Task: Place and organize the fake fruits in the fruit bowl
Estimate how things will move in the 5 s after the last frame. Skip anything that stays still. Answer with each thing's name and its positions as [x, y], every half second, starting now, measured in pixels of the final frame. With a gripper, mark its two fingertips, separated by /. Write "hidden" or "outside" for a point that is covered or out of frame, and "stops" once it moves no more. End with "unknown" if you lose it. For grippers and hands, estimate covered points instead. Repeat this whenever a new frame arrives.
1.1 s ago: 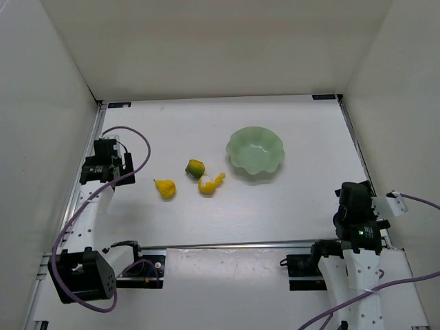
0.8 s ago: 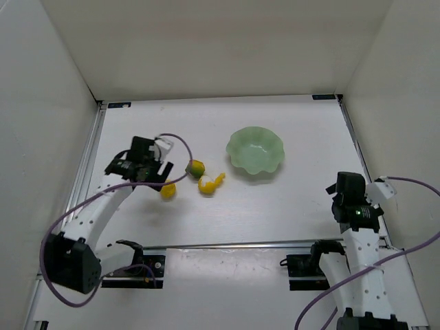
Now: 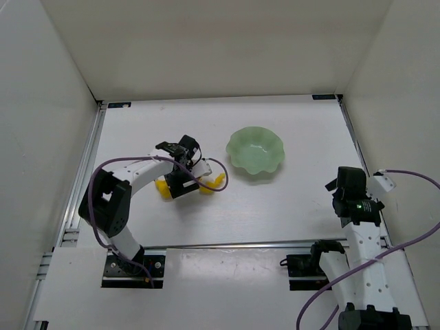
yellow pear: [165, 188] [168, 183] [176, 169] hidden [257, 158] [257, 158] hidden hidden [256, 159] [257, 160] [259, 162]
partly peeled yellow lemon: [210, 184] [210, 184] [210, 184] [210, 184] [210, 184] [210, 184] [209, 184] [206, 183] [206, 163] [243, 146] [253, 147]
robot's left gripper: [167, 177]/[175, 196] [164, 184]/[170, 196] [189, 148]/[197, 161] [245, 135]/[253, 153] [212, 107]/[228, 124] [126, 138]/[147, 145] [113, 154]/[136, 158] [107, 159]/[131, 161] [114, 159]/[136, 162] [162, 148]/[180, 160] [194, 148]/[208, 162]
robot's right gripper: [338, 188]/[355, 210] [336, 190]/[353, 211] [334, 189]/[351, 210] [332, 190]/[350, 210] [305, 185]/[323, 203] [220, 168]/[239, 181] [199, 173]/[211, 191] [200, 176]/[207, 188] [199, 157]/[210, 166] [244, 135]/[263, 146] [259, 134]/[280, 144]

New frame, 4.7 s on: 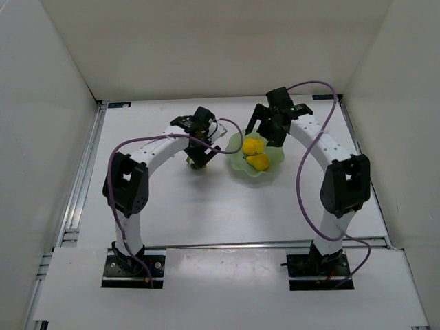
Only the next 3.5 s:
green and yellow fruit: [197, 162] [197, 162] [199, 157] [233, 151] [245, 160] stops
robot's left gripper: [186, 150]/[200, 165] [194, 157]/[207, 171] [195, 160]/[203, 169] [241, 136]/[249, 148] [236, 118]/[251, 136] [109, 129]/[134, 130] [91, 172]/[116, 167] [96, 171]/[120, 165]
robot's right gripper: [247, 134]/[267, 144] [268, 145]/[289, 156] [270, 146]/[291, 157] [290, 154]/[310, 168] [307, 157]/[327, 173] [309, 170]/[329, 186] [308, 173]/[328, 189] [306, 175]/[325, 192]

